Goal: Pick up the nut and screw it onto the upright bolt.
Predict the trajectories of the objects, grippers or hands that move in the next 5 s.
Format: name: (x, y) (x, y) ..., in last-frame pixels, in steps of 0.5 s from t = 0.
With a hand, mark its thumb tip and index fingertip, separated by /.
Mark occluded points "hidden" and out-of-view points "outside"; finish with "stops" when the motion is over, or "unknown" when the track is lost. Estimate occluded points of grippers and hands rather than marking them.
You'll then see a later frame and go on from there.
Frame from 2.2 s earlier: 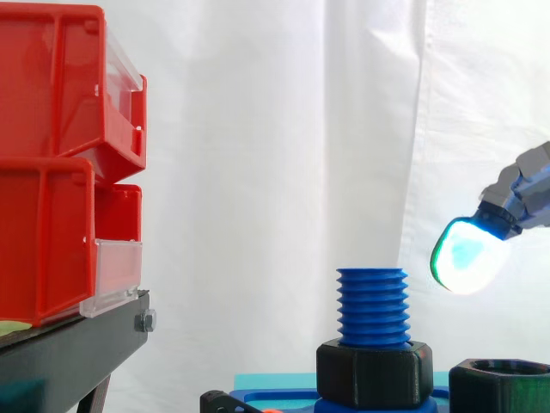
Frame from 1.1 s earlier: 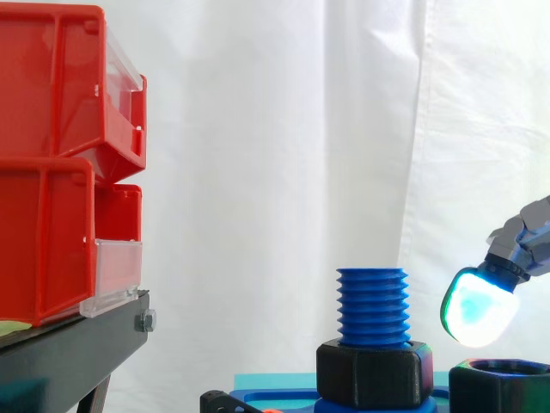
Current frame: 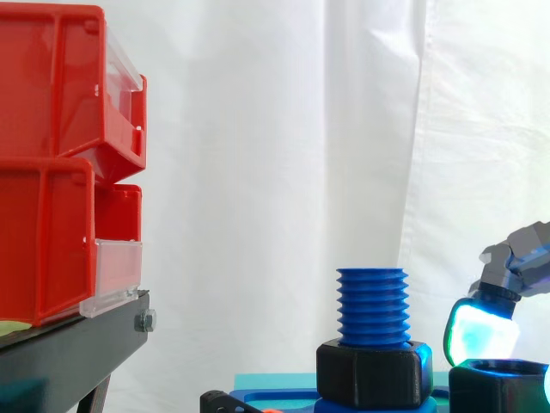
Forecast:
black hex nut: (507, 390) (508, 390) (518, 341) (529, 280) (486, 208) (393, 178) (364, 218) (363, 230) (365, 241) (368, 251) (370, 256)
five-fingered robot hand: (548, 385)/(474, 379) (548, 395)/(487, 387) (548, 343)/(497, 345) (548, 275)/(505, 291) (513, 191)/(463, 225) (440, 153)/(372, 196) (411, 196)/(341, 230) (409, 208)/(340, 244) (410, 219)/(343, 262) (412, 230)/(346, 277) (420, 237)/(347, 279)

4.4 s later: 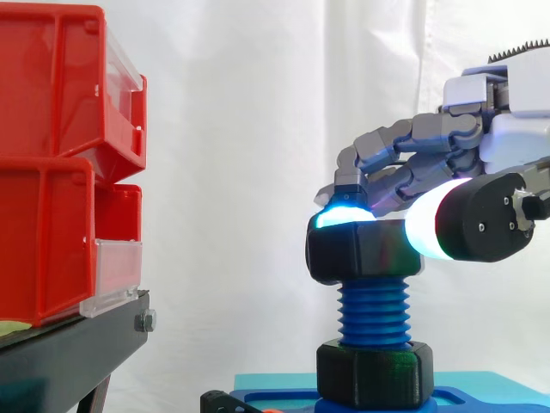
black hex nut: (367, 250) (370, 255) (372, 260) (373, 262) (370, 269) stops
five-fingered robot hand: (411, 228)/(345, 276) (419, 236)/(347, 279) (426, 244)/(349, 281) (431, 254)/(349, 292) (428, 256)/(350, 293) (426, 238)/(324, 279) (419, 114)/(290, 241) (415, 34)/(276, 229) (414, 26)/(272, 243) (417, 74)/(279, 267) (418, 114)/(284, 273)

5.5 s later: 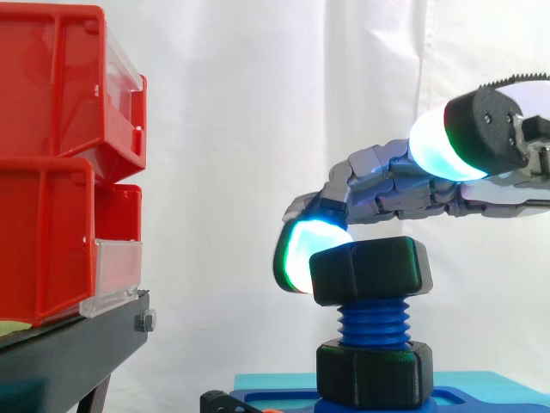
five-fingered robot hand: (414, 141)/(310, 288) (404, 150)/(339, 286) (394, 75)/(277, 238) (394, 52)/(266, 260) (397, 69)/(280, 281) (401, 91)/(291, 281) (405, 122)/(326, 288) (401, 108)/(319, 267) (393, 63)/(277, 224) (398, 75)/(282, 234) (406, 101)/(300, 257)

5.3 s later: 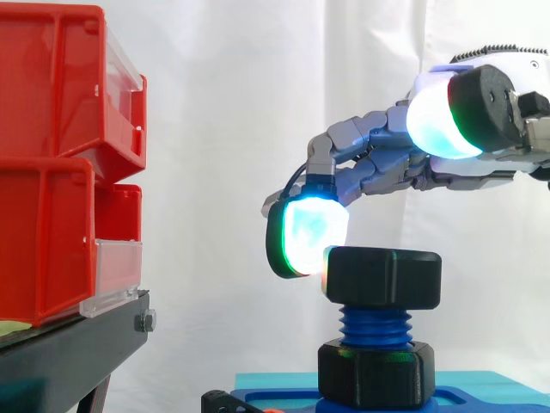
five-fingered robot hand: (412, 116)/(310, 271) (408, 132)/(359, 269) (405, 147)/(407, 267) (393, 118)/(270, 254) (389, 154)/(269, 291) (394, 156)/(301, 298) (395, 174)/(352, 297) (396, 172)/(346, 297) (392, 145)/(283, 272) (394, 121)/(265, 266) (398, 129)/(284, 275)

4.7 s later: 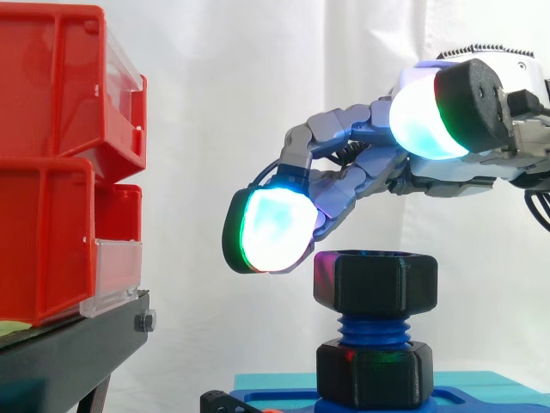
five-fingered robot hand: (395, 112)/(270, 268) (400, 140)/(294, 281) (404, 156)/(317, 285) (404, 163)/(337, 283) (390, 116)/(276, 245) (394, 93)/(247, 241) (407, 107)/(262, 269) (412, 135)/(301, 287) (411, 153)/(331, 290) (403, 127)/(308, 261) (399, 78)/(255, 222)

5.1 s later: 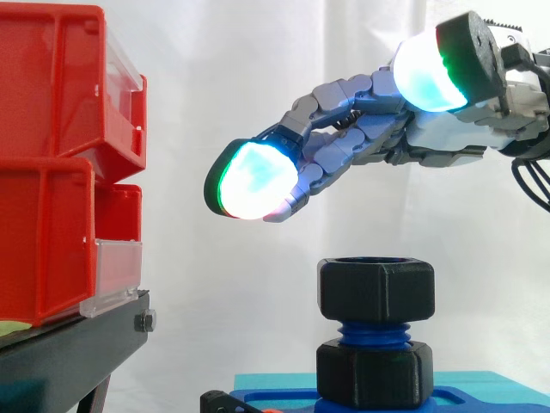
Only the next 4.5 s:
five-fingered robot hand: (399, 67)/(243, 213) (411, 75)/(247, 244) (417, 111)/(287, 271) (423, 144)/(335, 284) (423, 137)/(357, 271) (417, 93)/(302, 226) (416, 70)/(257, 227) (424, 78)/(275, 257) (428, 106)/(286, 281) (423, 119)/(292, 284)

